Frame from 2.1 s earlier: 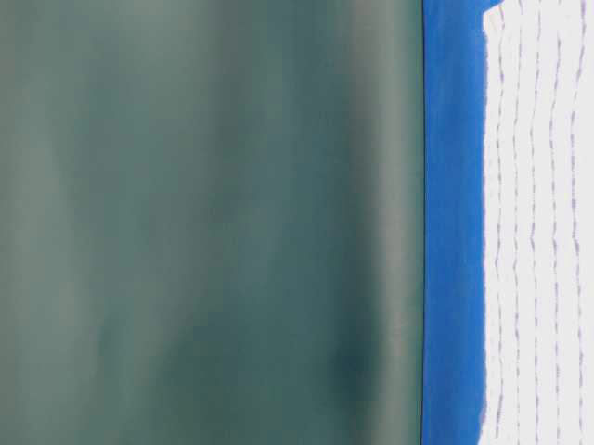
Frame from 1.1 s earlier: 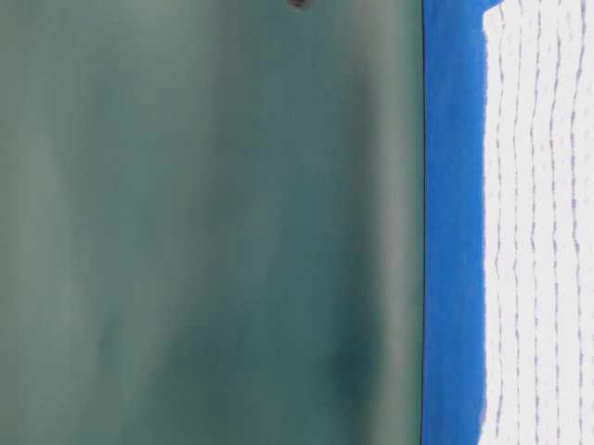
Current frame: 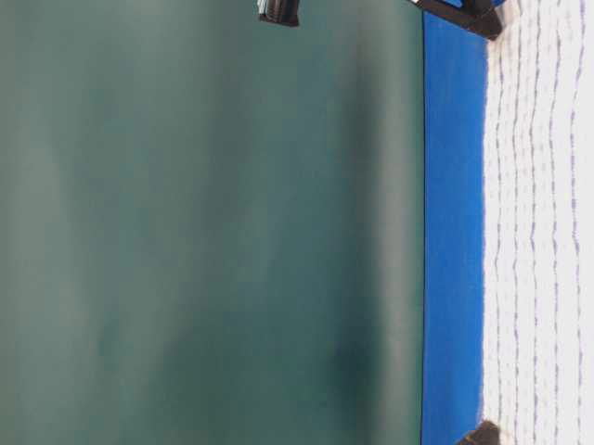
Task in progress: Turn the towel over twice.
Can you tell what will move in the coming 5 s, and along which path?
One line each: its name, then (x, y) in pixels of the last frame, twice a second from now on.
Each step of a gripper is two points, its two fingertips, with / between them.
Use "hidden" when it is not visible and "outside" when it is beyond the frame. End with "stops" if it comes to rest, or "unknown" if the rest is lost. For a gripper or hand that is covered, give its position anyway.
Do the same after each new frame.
white towel with blue stripes: (568, 227) (550, 227) (457, 224) (314, 223) (339, 225) (456, 225) (540, 225) (565, 224) stops
left gripper: (487, 423)/(498, 428) (457, 422)/(464, 428) (329, 408)/(335, 413) (174, 404)/(181, 408) outside outside outside outside outside outside outside
right gripper: (493, 39)/(501, 31) (453, 38)/(460, 32) (323, 40)/(329, 34) (174, 32)/(180, 26) outside outside outside outside outside outside outside

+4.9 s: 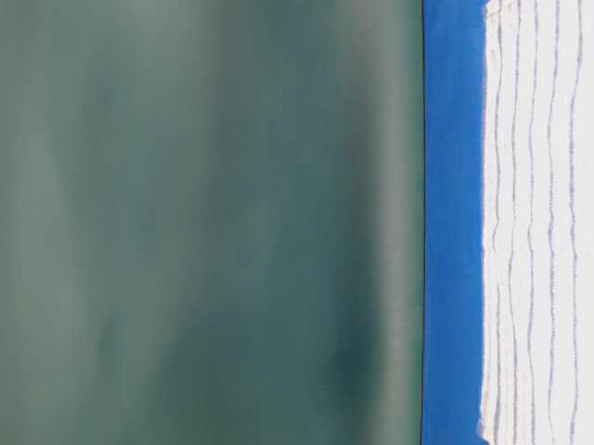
white towel with blue stripes: (567, 224) (567, 224) (567, 224) (567, 224) (567, 224) (567, 224) (566, 224) (517, 226) (402, 230) (290, 231) (321, 230)
left gripper: outside outside outside outside (437, 414)/(447, 420) (483, 396)/(492, 402) (482, 396)/(490, 402) (416, 395)/(425, 400) (265, 392)/(273, 396) (146, 395)/(154, 399) (201, 399)/(209, 402)
right gripper: outside outside outside outside (448, 18)/(456, 10) (488, 34)/(495, 24) (485, 34)/(492, 25) (423, 36)/(430, 28) (282, 40)/(288, 33) (154, 35)/(161, 28) (190, 18)/(197, 13)

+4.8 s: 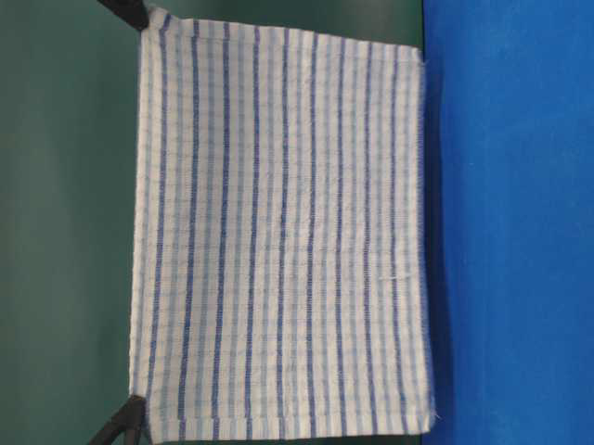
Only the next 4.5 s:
white towel with blue stripes: (281, 232) (373, 228) (489, 231) (548, 231) (575, 230) stops
left gripper: (135, 397)/(144, 400) (287, 402)/(294, 405) outside outside outside outside outside outside outside outside
right gripper: (141, 30)/(148, 23) (255, 4)/(261, 0) outside outside outside outside outside outside outside outside

